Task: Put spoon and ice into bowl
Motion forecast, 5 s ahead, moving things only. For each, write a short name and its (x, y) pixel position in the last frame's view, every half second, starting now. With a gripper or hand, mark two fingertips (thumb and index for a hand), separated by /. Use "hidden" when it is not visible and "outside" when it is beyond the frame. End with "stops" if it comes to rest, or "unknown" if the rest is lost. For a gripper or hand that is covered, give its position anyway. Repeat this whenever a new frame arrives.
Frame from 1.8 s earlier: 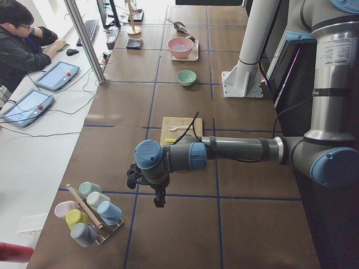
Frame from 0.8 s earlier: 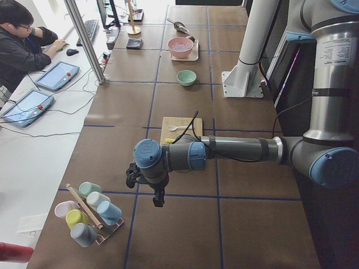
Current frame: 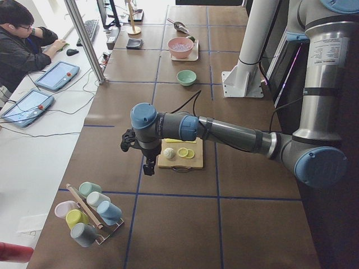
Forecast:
white plastic spoon: hidden hidden (181, 128) (181, 128) (181, 128) (181, 128) (181, 128) (181, 128) (181, 128) (181, 124) (182, 108)
robot's left gripper: (152, 172)/(158, 154) (157, 143)/(161, 127) (167, 130)/(167, 117) (175, 125)/(174, 113) (180, 129)/(178, 118) (181, 133)/(179, 122) (181, 132)/(180, 122) (181, 131)/(180, 124) (181, 132)/(180, 125) (181, 130)/(181, 127) (183, 122)/(183, 120)

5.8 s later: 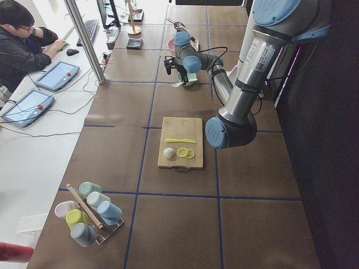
white plastic spoon: (183, 83) (187, 73) (189, 73) (190, 75) stops
hand on the right: (64, 43)/(68, 44) (64, 43)/(68, 44) (64, 43)/(68, 44) (64, 43)/(68, 44) (64, 43)/(68, 44) (65, 43)/(69, 44) (67, 43)/(71, 45) (74, 47)/(78, 50) (84, 54)/(89, 58) (90, 56)/(95, 59) (95, 56)/(100, 58)
robot's left gripper: (184, 85)/(184, 84) (188, 74)/(187, 73) (190, 74)/(190, 72) (191, 73)/(190, 69) (185, 74)/(182, 65) (180, 83)/(179, 72) (177, 92)/(176, 81) (176, 95)/(176, 83) stops
robot's right gripper: (171, 2)/outside (169, 9)/(171, 6) (169, 16)/(171, 13) (170, 19)/(172, 15) (171, 24)/(173, 20) (175, 34)/(177, 29) (180, 41)/(181, 36) (182, 46)/(183, 40) (182, 48)/(183, 42) (182, 49)/(183, 43) (183, 49)/(183, 45)

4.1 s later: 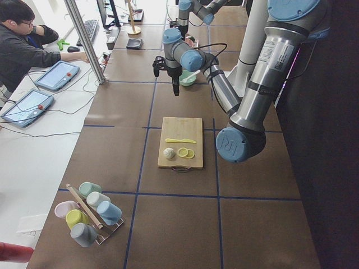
clear ice cube: hidden hidden hidden hidden hidden (179, 44) (181, 51) (184, 61) (187, 70) (186, 76) (186, 80)
hand on the right: (86, 55)/(91, 59) (91, 56)/(96, 59) (95, 56)/(101, 58) (97, 57)/(103, 58) (97, 57)/(103, 58) (98, 57)/(104, 59) (99, 57)/(105, 59) (100, 57)/(105, 60) (100, 57)/(106, 60) (101, 56)/(106, 58) (101, 55)/(106, 57)
robot's left gripper: (177, 96)/(176, 84) (178, 96)/(177, 84) (178, 96)/(177, 84) (178, 96)/(177, 84) (178, 96)/(177, 84) (173, 106)/(174, 94) (164, 134)/(170, 121) (165, 166)/(172, 150) (171, 178)/(179, 161) (172, 180)/(179, 163) (171, 193)/(178, 174)
robot's right gripper: (182, 49)/(183, 42) (182, 49)/(183, 44) (183, 49)/(183, 46) (183, 48)/(183, 46) (182, 45)/(182, 43) (179, 44)/(179, 42) (182, 52)/(182, 50) (186, 65)/(186, 63) (187, 70)/(187, 68) (187, 71)/(187, 66) (182, 56)/(182, 50)

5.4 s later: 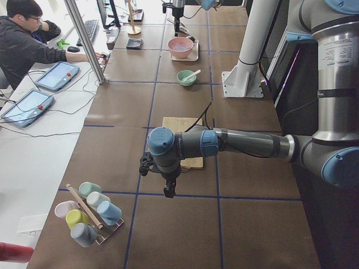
robot's left gripper: (173, 194)/(177, 174) (165, 195)/(168, 175) (163, 196)/(166, 176) (162, 196)/(166, 175) (163, 197)/(167, 176) (164, 197)/(167, 176) (164, 197)/(168, 177) (165, 198)/(168, 177) (165, 199)/(168, 178) (164, 201)/(168, 180) (164, 202)/(168, 181)
robot's right gripper: (176, 36)/(176, 30) (173, 14)/(171, 8) (175, 3)/outside outside (181, 1)/outside stops

